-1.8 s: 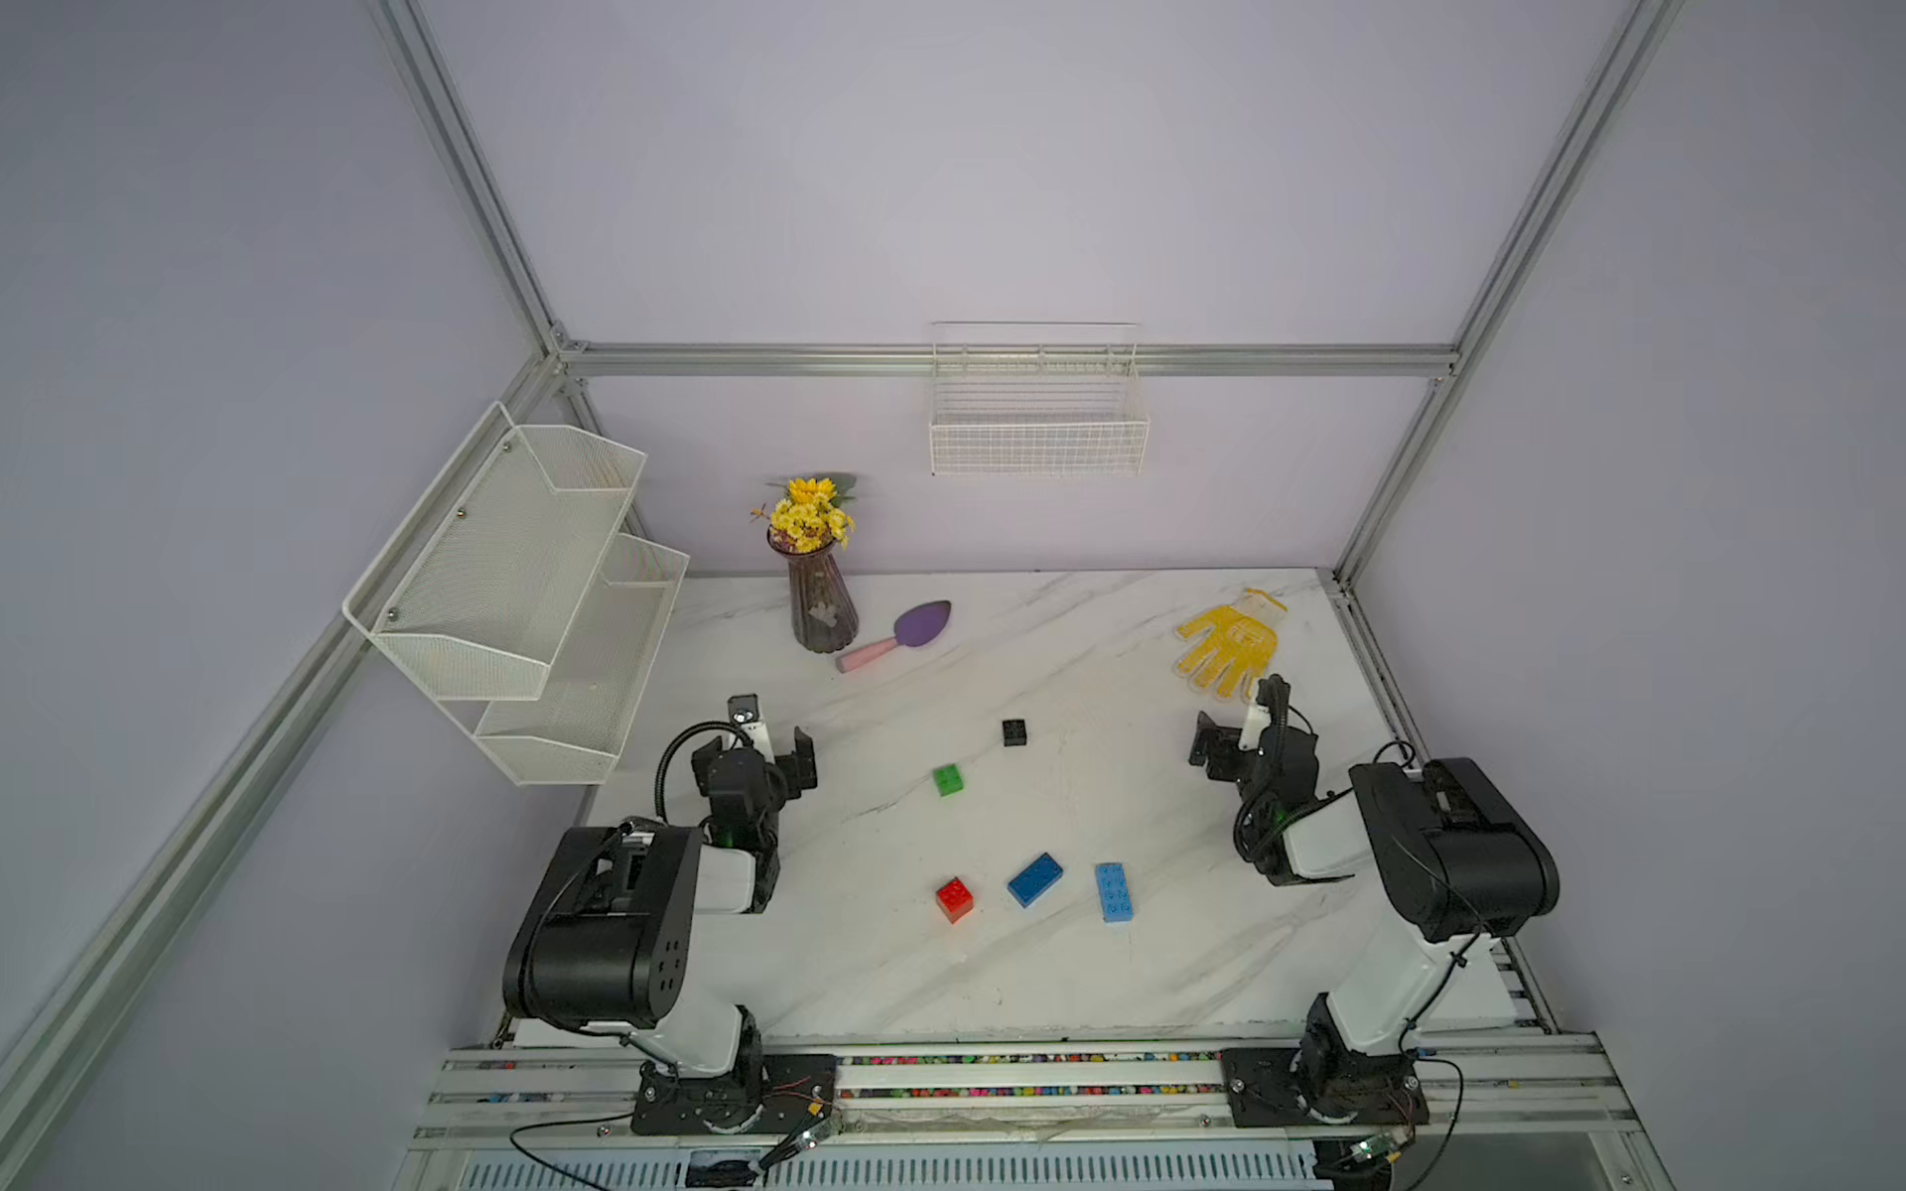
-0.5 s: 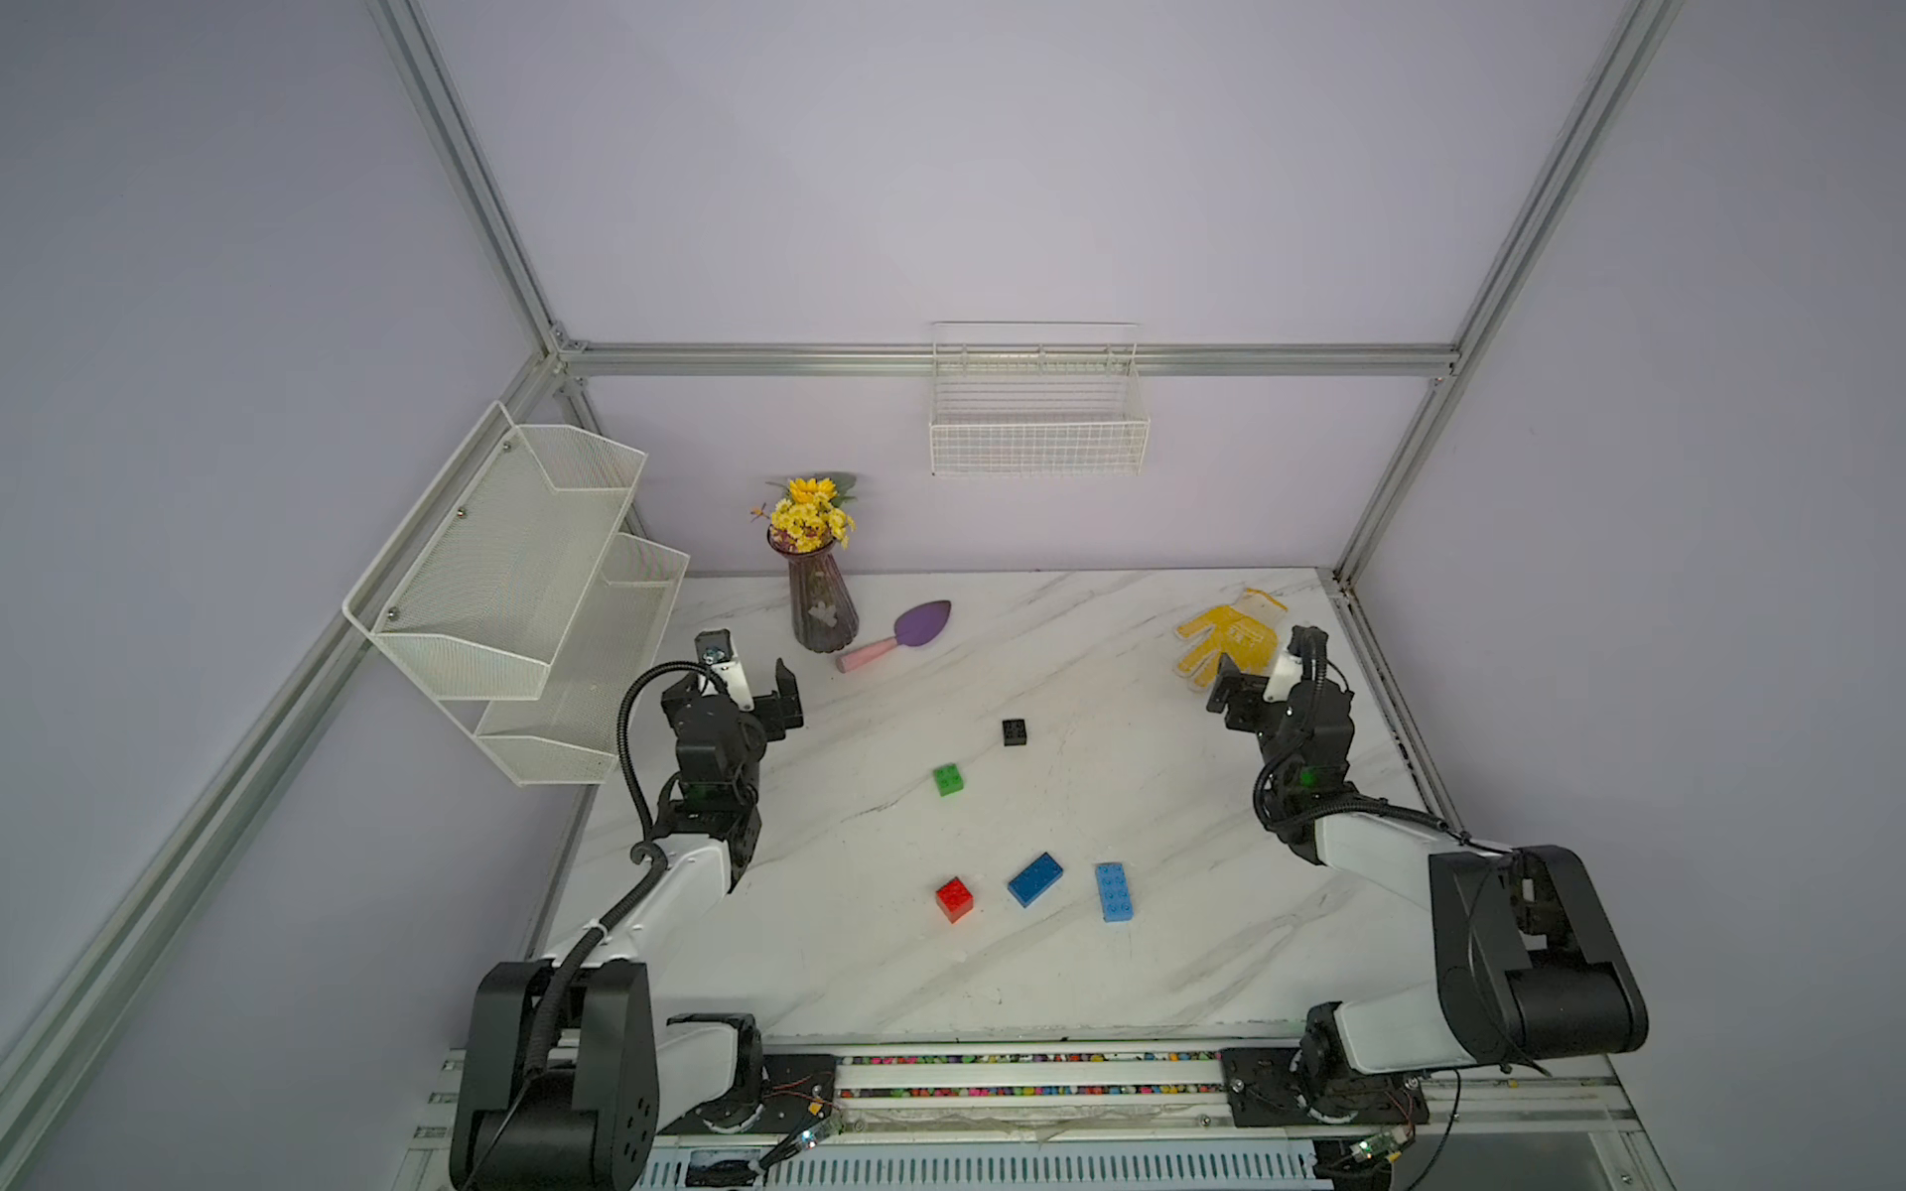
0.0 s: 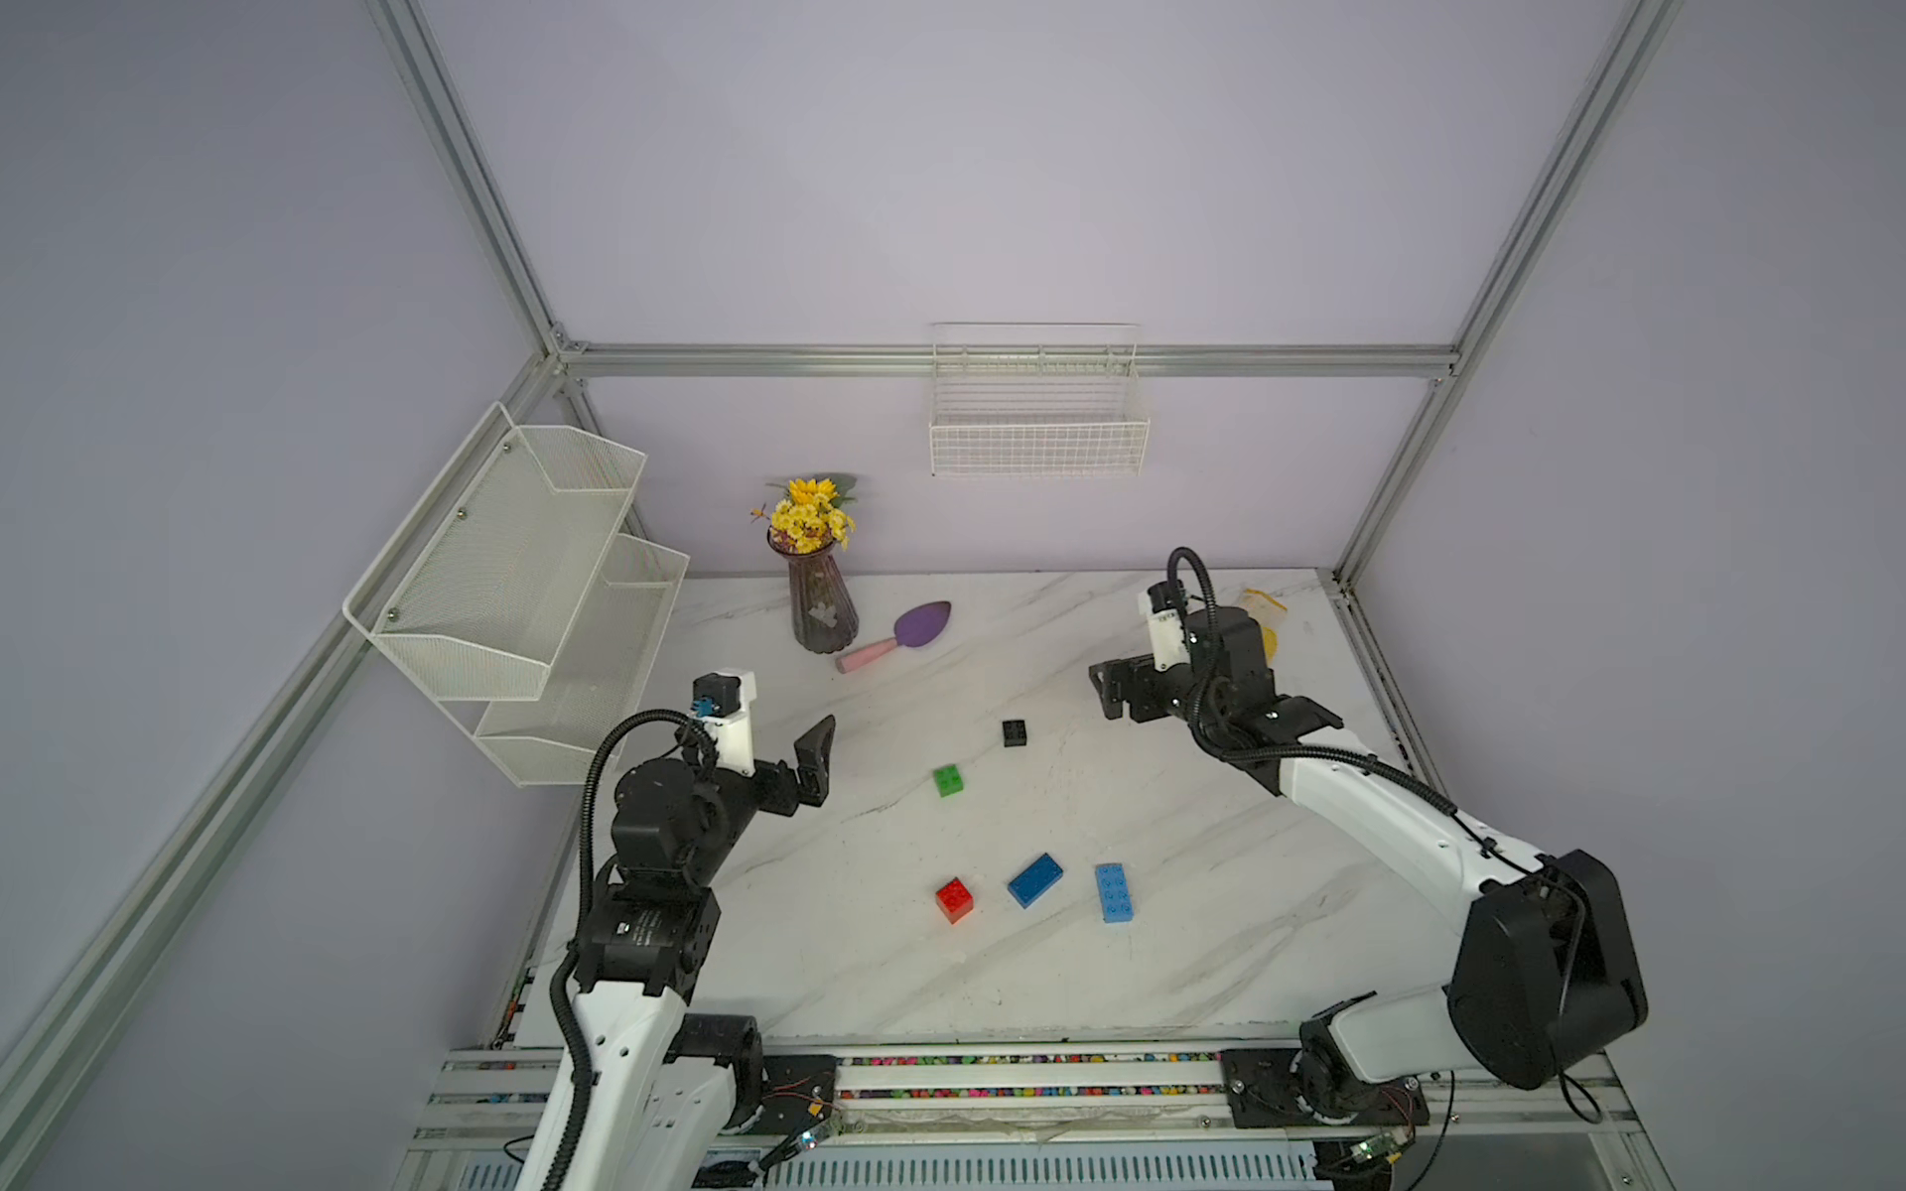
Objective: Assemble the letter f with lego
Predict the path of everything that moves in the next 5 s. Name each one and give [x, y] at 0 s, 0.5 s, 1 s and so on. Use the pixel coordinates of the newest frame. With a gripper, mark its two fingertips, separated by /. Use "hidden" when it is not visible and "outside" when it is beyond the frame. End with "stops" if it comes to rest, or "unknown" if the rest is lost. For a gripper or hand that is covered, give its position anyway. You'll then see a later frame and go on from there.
red lego brick: [953, 896] [953, 896] hidden hidden hidden hidden [1016, 801] stops
robot's left gripper: [748, 706]/[831, 721] [786, 795]/[860, 827] [777, 807]/[854, 847] [783, 813]/[860, 858] [807, 821]/[877, 876] [829, 832]/[893, 895] stops
robot's right gripper: [1090, 673]/[1154, 659] [982, 809]/[1031, 779] [927, 885]/[966, 852] [931, 899]/[961, 875] [939, 901]/[961, 884] [941, 885]/[963, 869] [1002, 790]/[1027, 785] [1013, 803]/[1037, 799] [1015, 795]/[1040, 793] [1005, 795]/[1047, 792] [1049, 767]/[1099, 760]

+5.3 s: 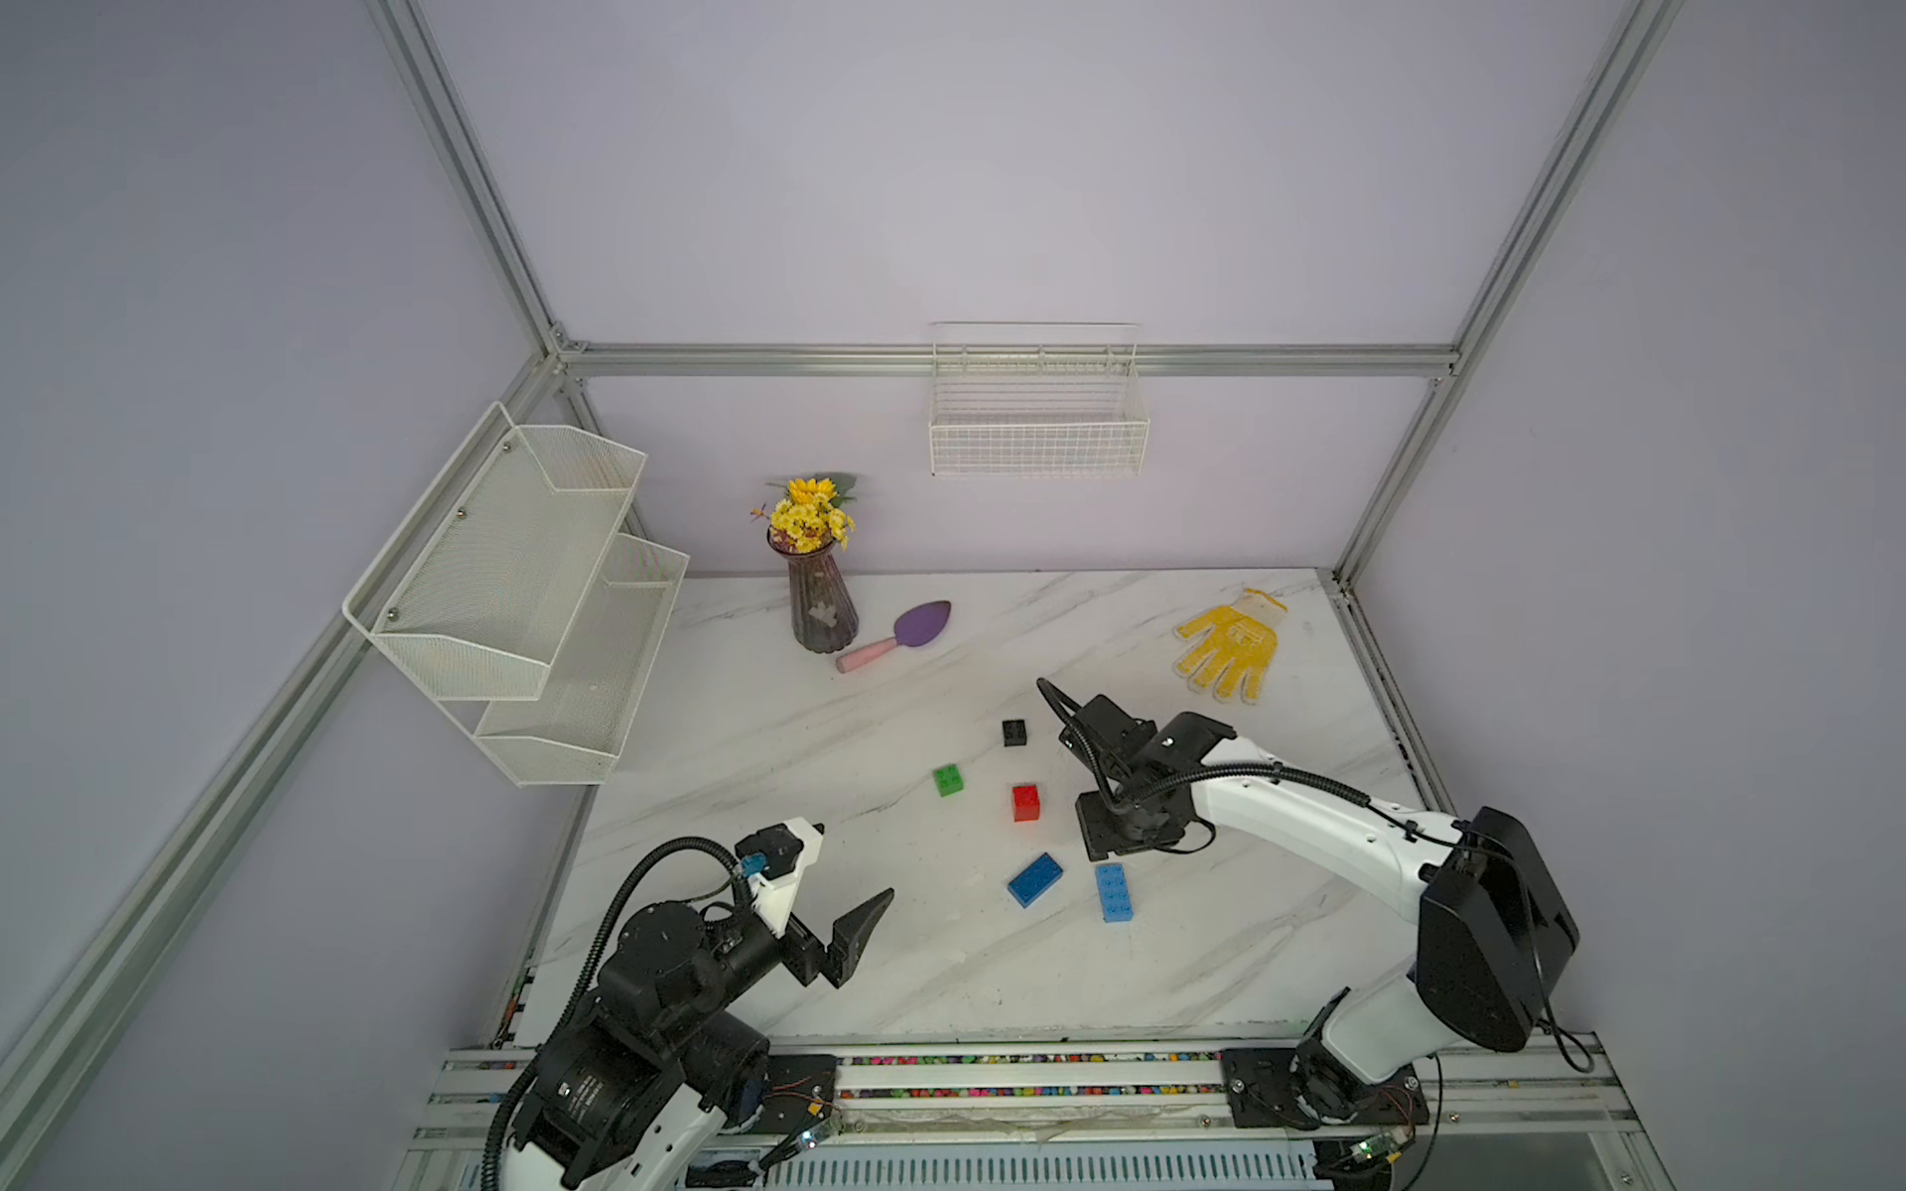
light blue lego brick: [1114, 890] [1114, 890] [1114, 890] [1090, 854] [1060, 808] [1030, 762] [1033, 766] [1031, 775] stops
robot's right gripper: [1093, 842]/[1136, 835] [1107, 884]/[1145, 880] [1097, 890]/[1135, 885] [1096, 872]/[1120, 867] [1050, 786]/[1066, 768] [1029, 775]/[1033, 752] [1034, 782]/[1033, 759] [1026, 800]/[1024, 777] stops

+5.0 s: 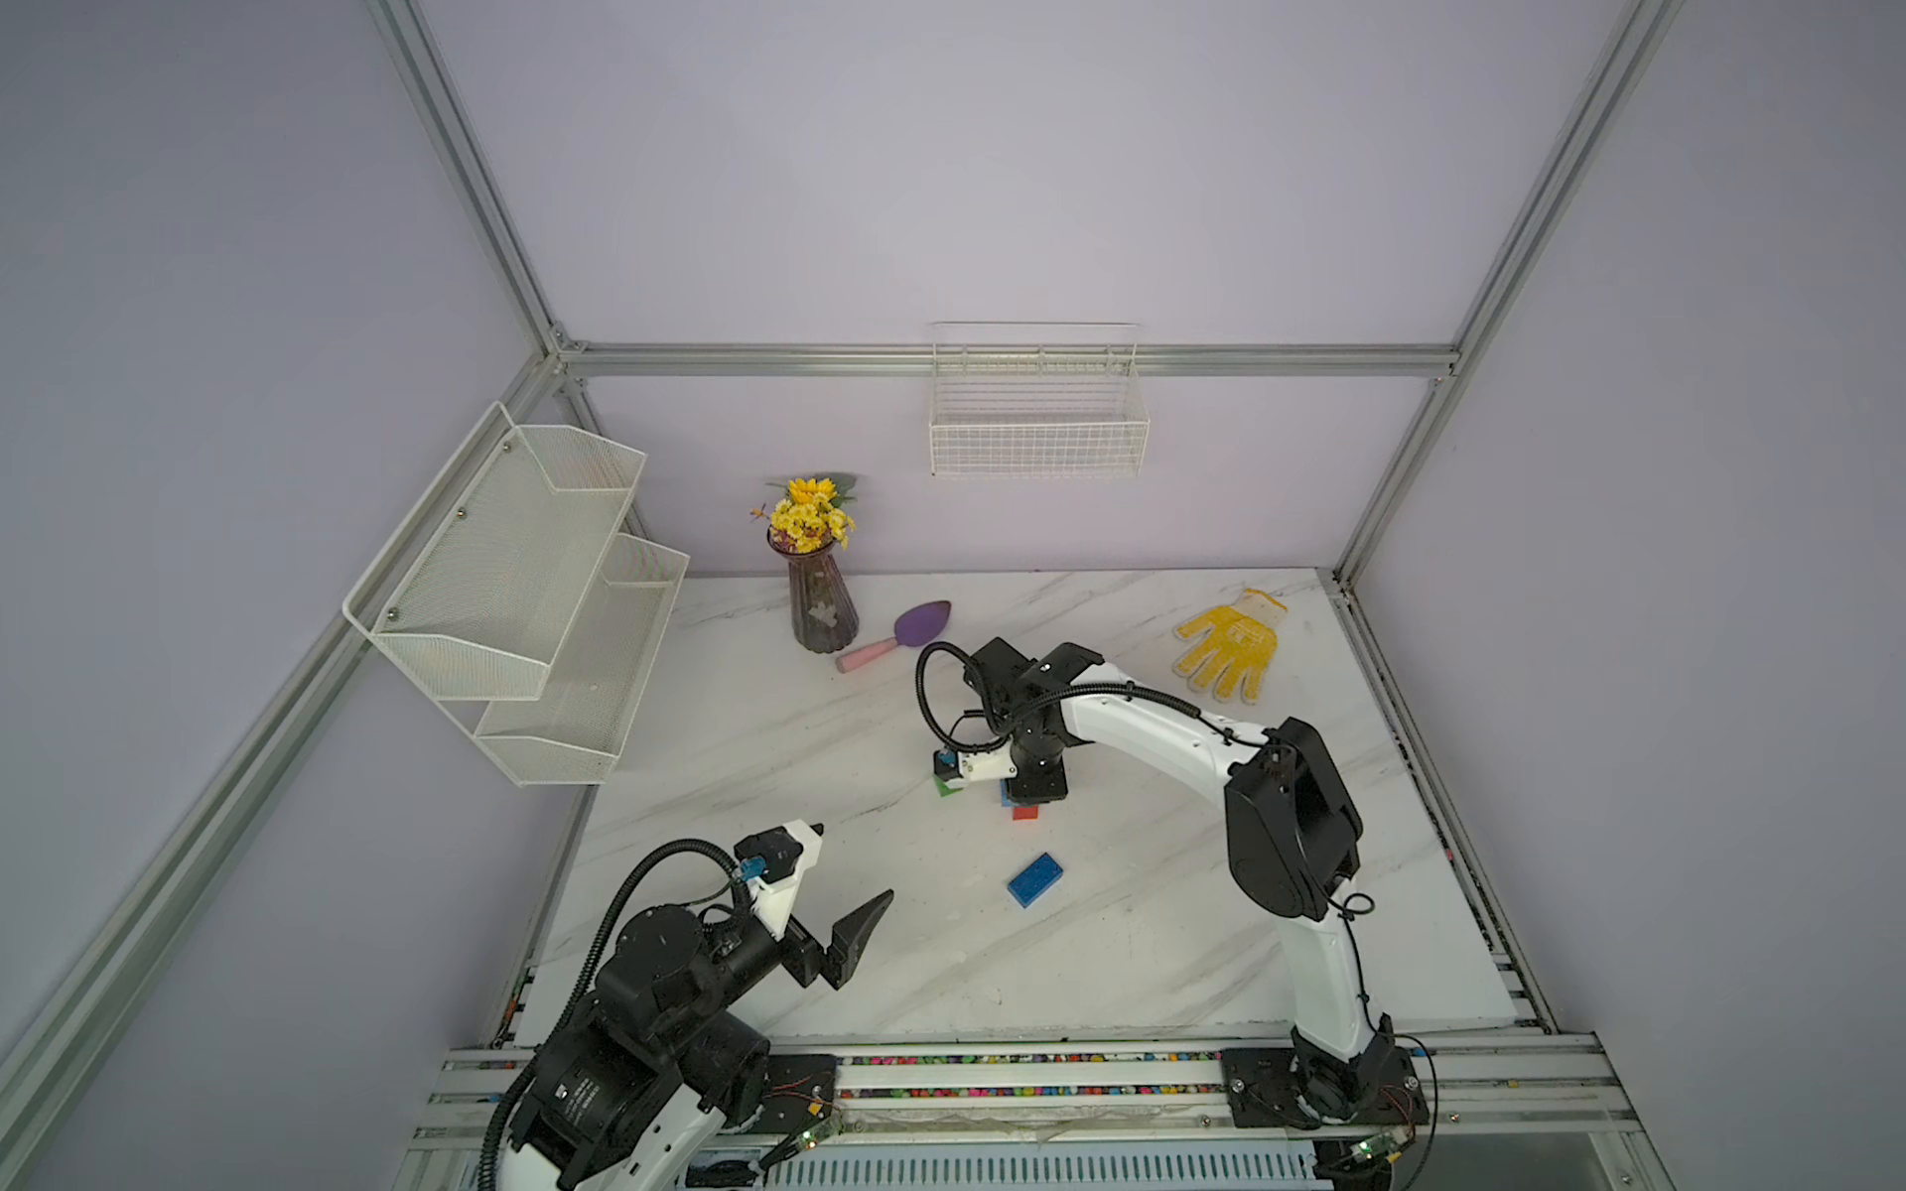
robot's right gripper: [1025, 804]/[1022, 782] [1025, 806]/[1023, 783] [1025, 808]/[1023, 786] [1024, 809]/[1023, 787] [1023, 807]/[1021, 786] [1023, 806]/[1022, 785] [1021, 812]/[1020, 789] [1018, 813]/[1019, 791] [1013, 814]/[1015, 777] [983, 722]/[1006, 688] [991, 733]/[1019, 722]

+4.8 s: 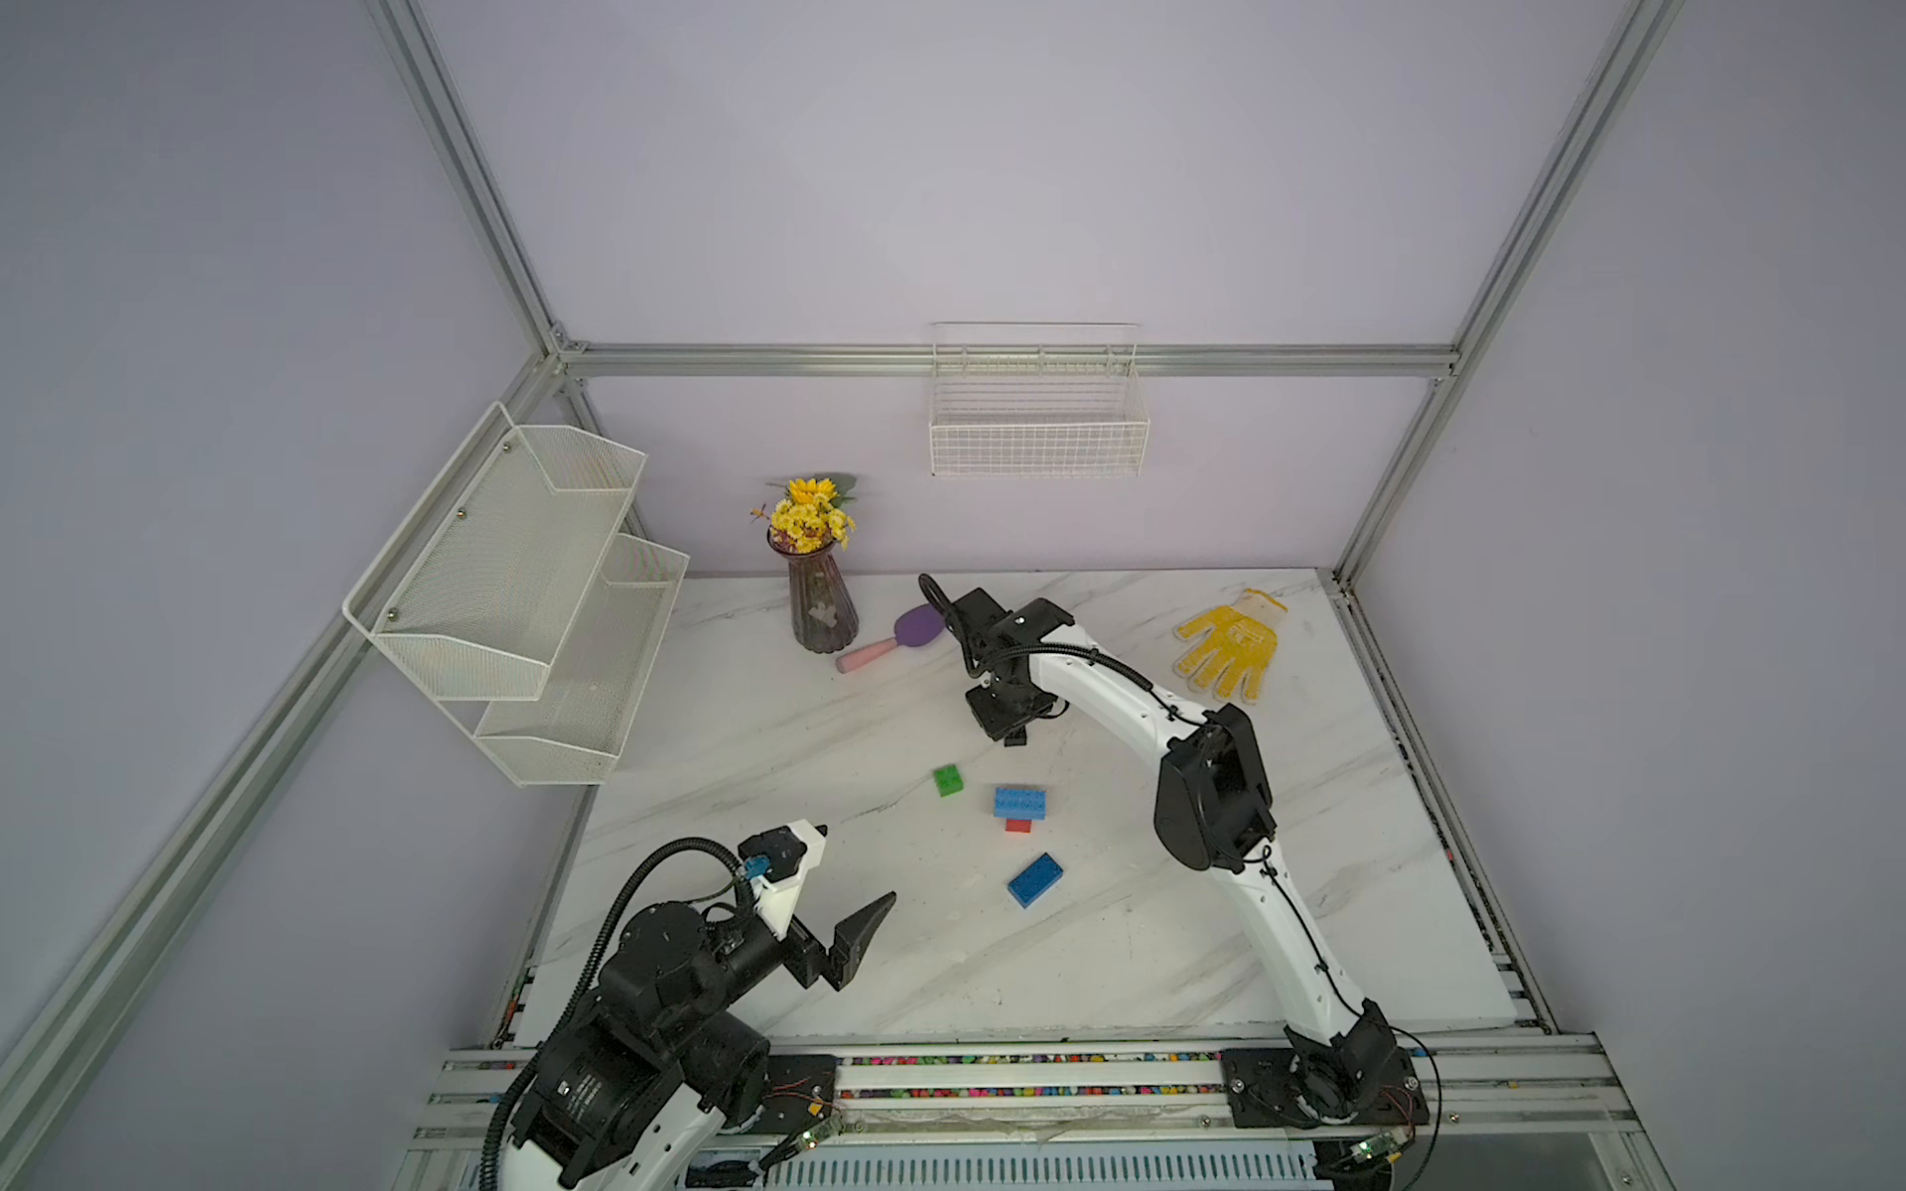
black lego brick: [1012, 732] [1012, 732] [1012, 732] [1012, 730] [1017, 728] [1032, 724] [1042, 765] [1024, 790] stops
robot's right gripper: [993, 730]/[1021, 715] [996, 740]/[1027, 730] [1010, 739]/[1041, 731] [1003, 731]/[1032, 725] [1012, 730]/[1031, 723] [1027, 728]/[1042, 713] [1043, 771]/[1049, 750] [1022, 808]/[1023, 785] stops

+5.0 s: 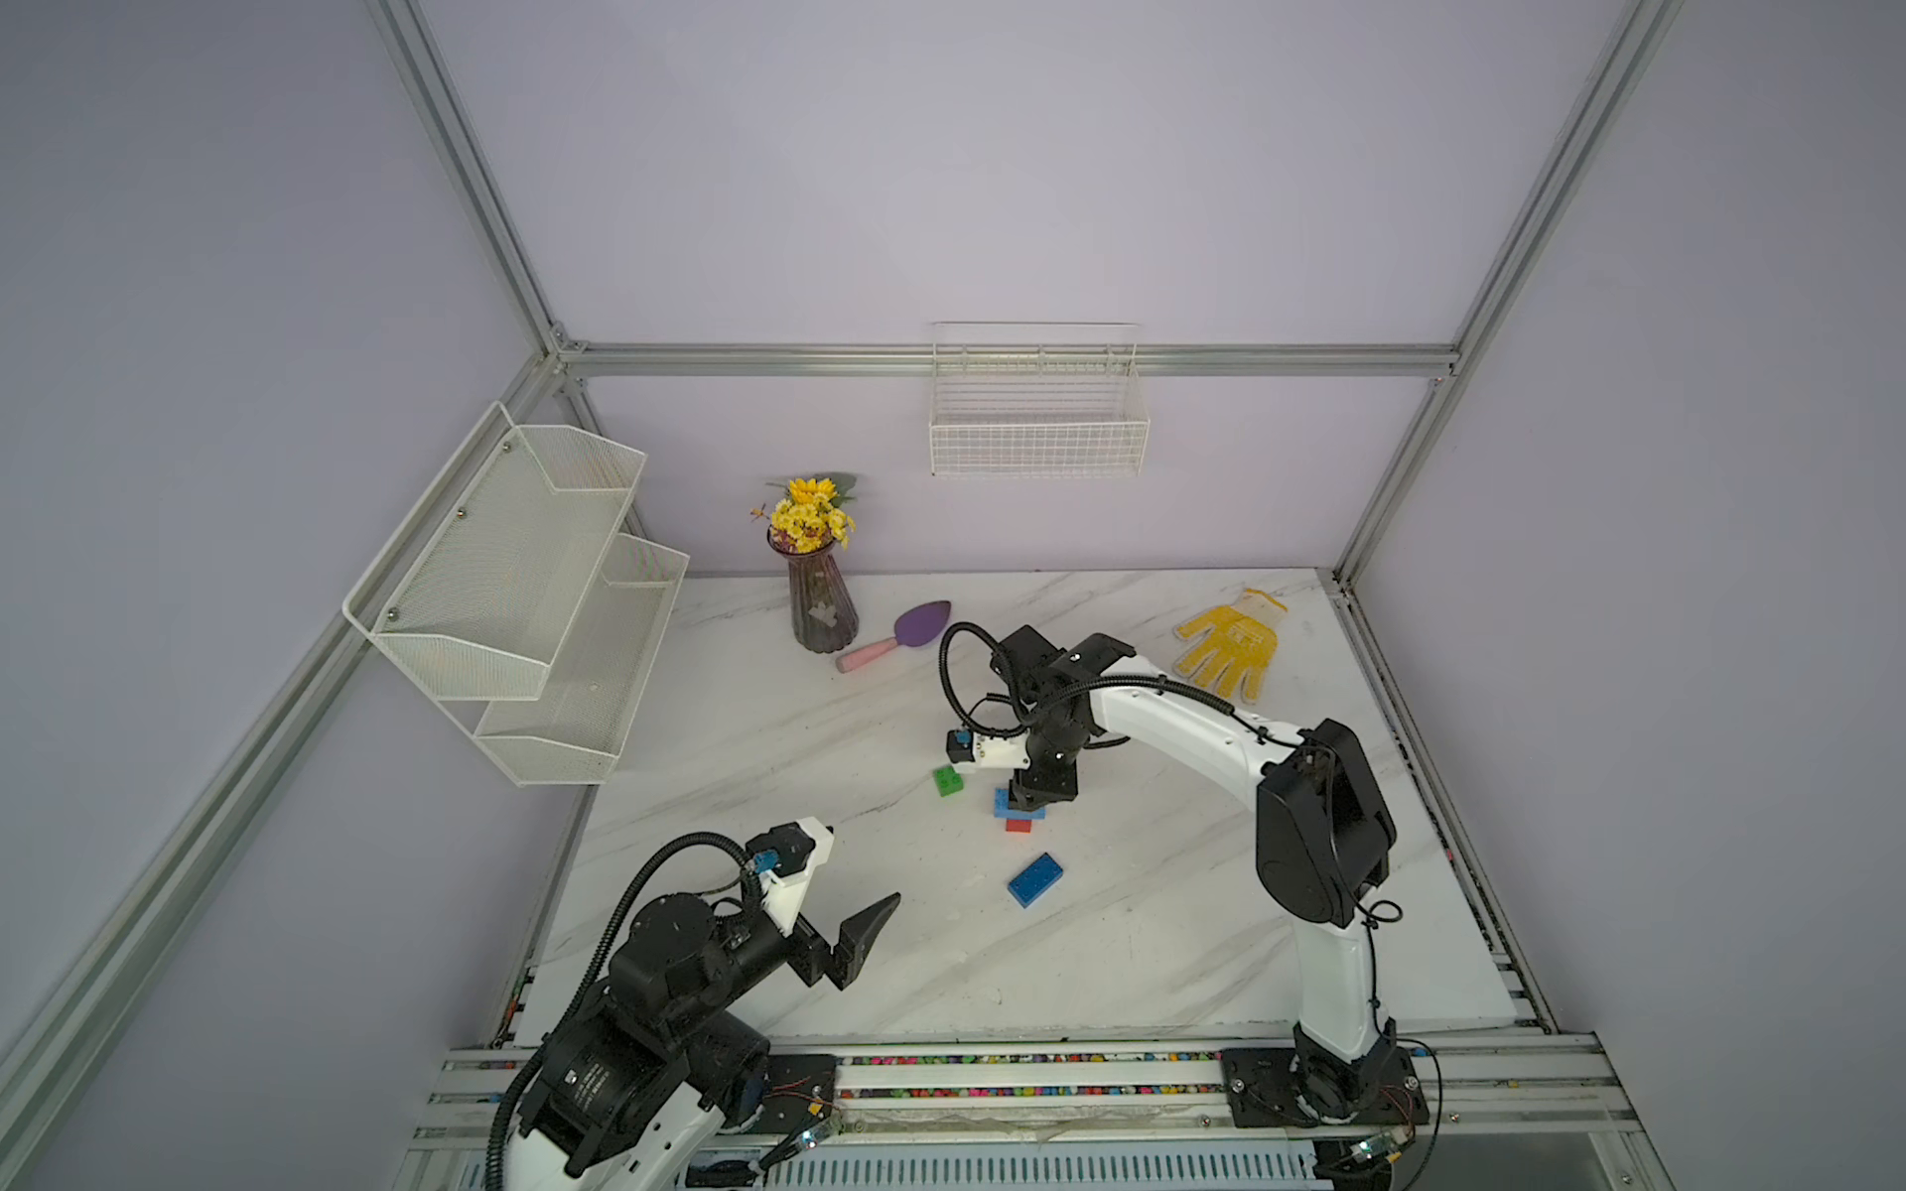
robot's right gripper: [1024, 808]/[1024, 786] [1026, 807]/[1026, 785] [1024, 810]/[1024, 788] [1024, 811]/[1024, 789] [1023, 810]/[1023, 788] [1018, 818]/[1021, 785] [999, 802]/[1006, 763] [942, 749]/[972, 721] [927, 780]/[964, 760] [933, 793]/[970, 774] [935, 793]/[963, 778]

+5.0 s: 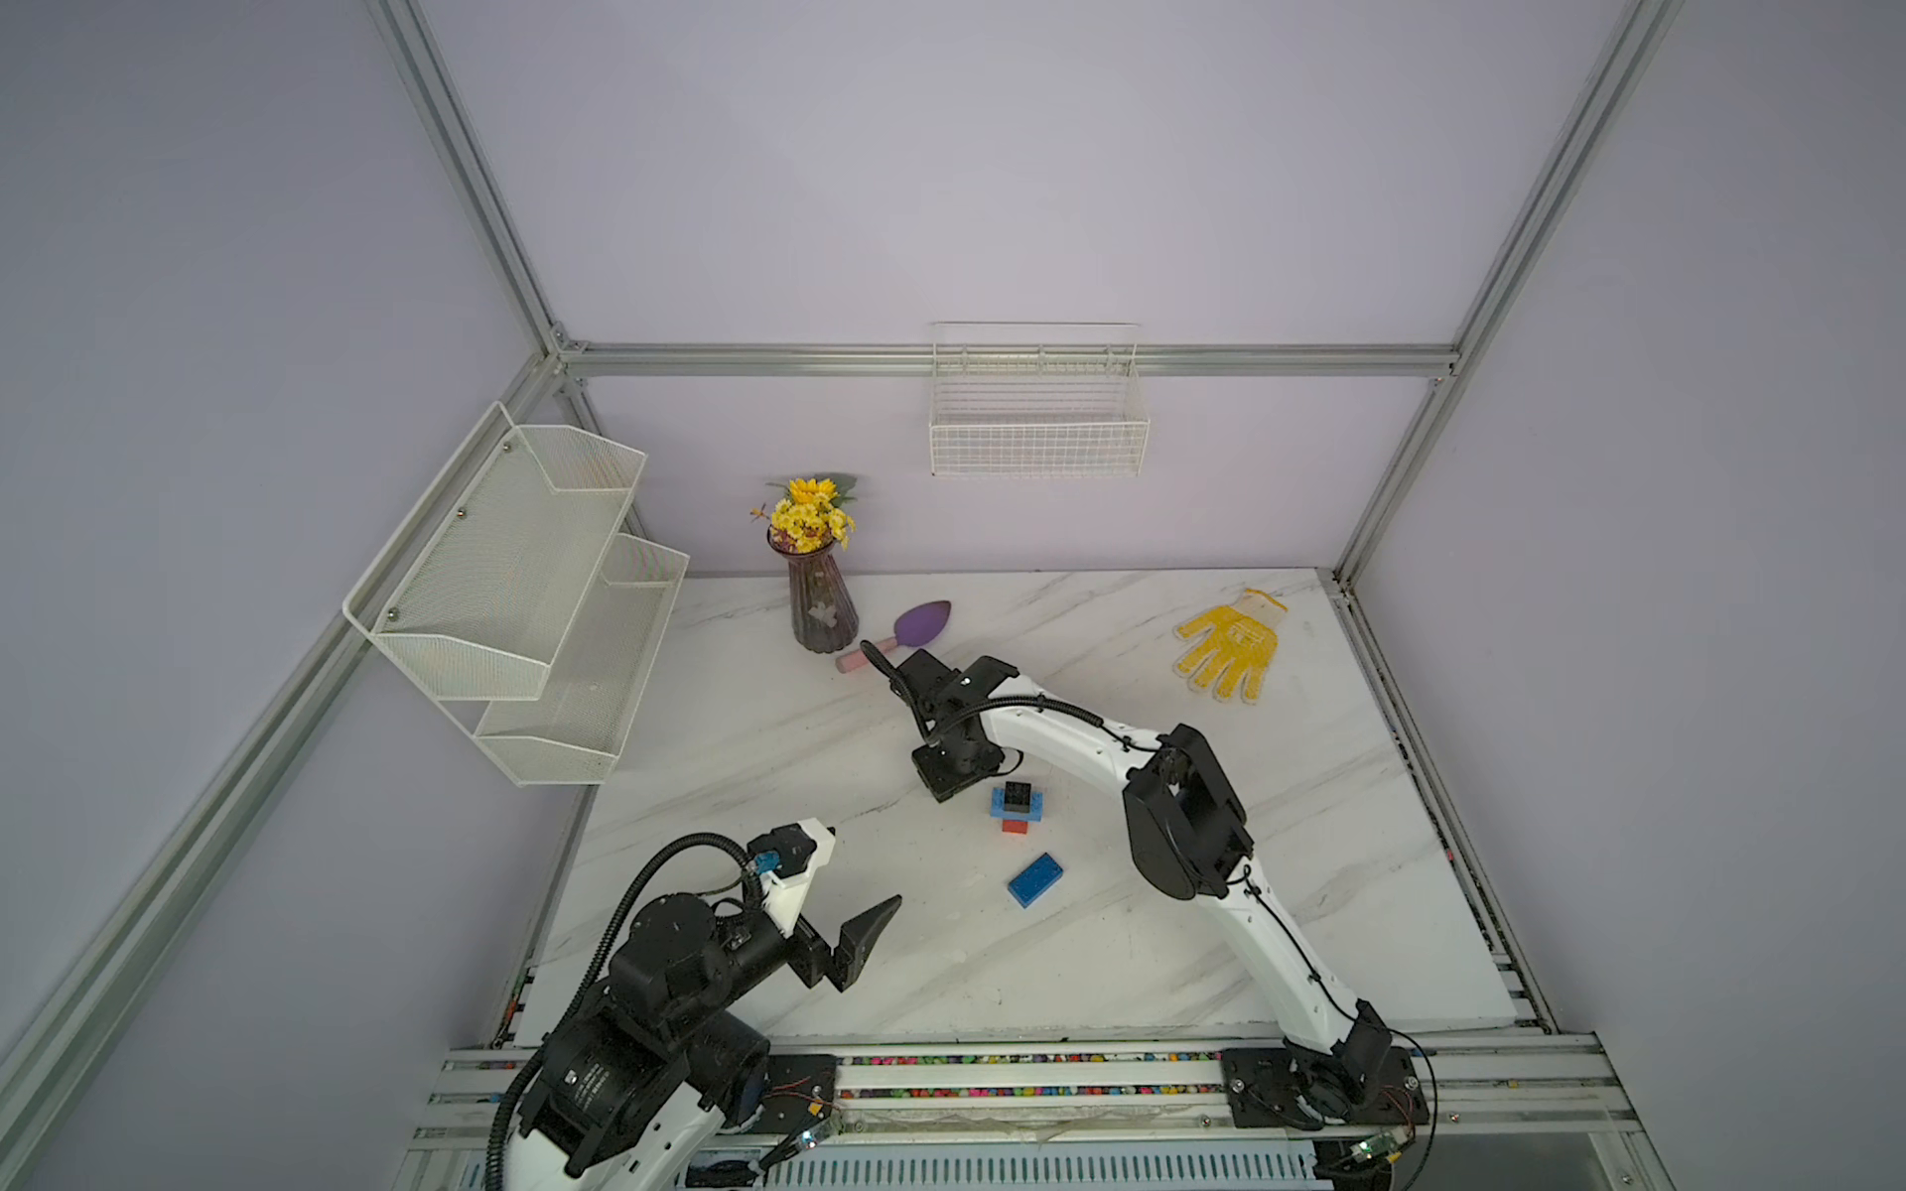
robot's right gripper: [935, 793]/[964, 778] [936, 781]/[956, 769] [998, 742]/[1010, 722] [1034, 795]/[1037, 771] [1028, 796]/[1029, 771] [1024, 802]/[1025, 778] [1021, 804]/[1022, 781] [1017, 802]/[1017, 778] [1015, 804]/[1014, 781] stops

